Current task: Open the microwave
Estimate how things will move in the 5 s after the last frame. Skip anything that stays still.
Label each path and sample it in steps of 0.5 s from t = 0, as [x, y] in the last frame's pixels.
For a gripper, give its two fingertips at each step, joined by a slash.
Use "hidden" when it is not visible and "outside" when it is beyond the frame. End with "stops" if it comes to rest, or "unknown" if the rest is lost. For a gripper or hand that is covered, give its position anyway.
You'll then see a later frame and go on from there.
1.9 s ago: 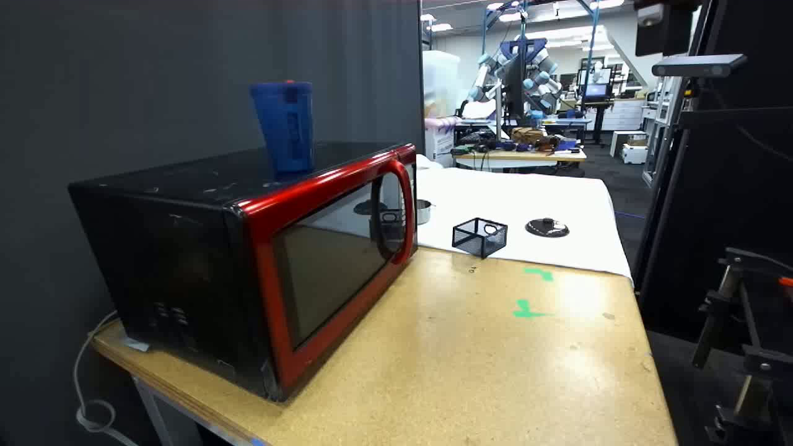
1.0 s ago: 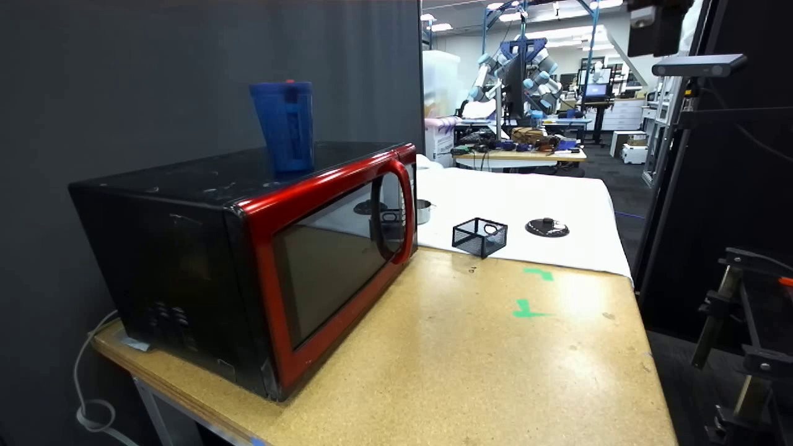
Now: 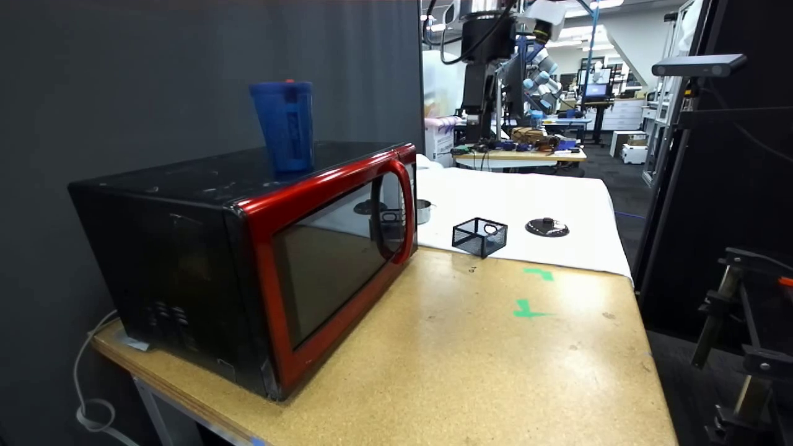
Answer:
red microwave door: [333, 253] [333, 253] [333, 253] [333, 253] [333, 253] [333, 253] [333, 253] [333, 253] [334, 253] [343, 257] [361, 264]
gripper: [483, 136]/[473, 141] [478, 135]/[468, 140] [456, 135]/[444, 141] [450, 140]/[435, 149] [443, 156]/[425, 165] [426, 164]/[407, 173] [409, 179]/[394, 187] [404, 182]/[398, 185] [404, 183]/[399, 185] [417, 184]/[412, 187] [471, 192]/[462, 200]

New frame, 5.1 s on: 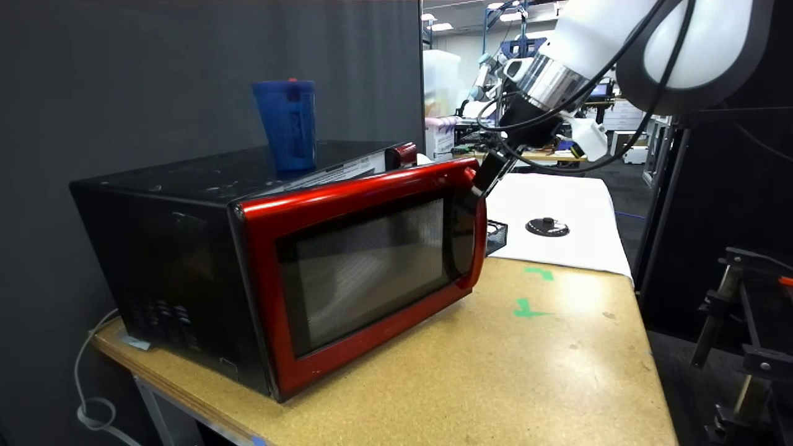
red microwave door: [367, 266] [382, 275] [391, 280] [399, 285] [403, 287] [403, 287] [403, 287] [403, 287] [409, 294] [420, 308] [432, 321]
gripper: [482, 194]/[471, 203] [509, 201]/[499, 218] [552, 240]/[560, 267] [572, 220]/[587, 242] [589, 142]/[589, 155] [583, 138]/[569, 147] [587, 141]/[567, 149] [593, 168]/[547, 174] [559, 187]/[503, 186] [572, 219]/[508, 221] [572, 223]/[509, 224]

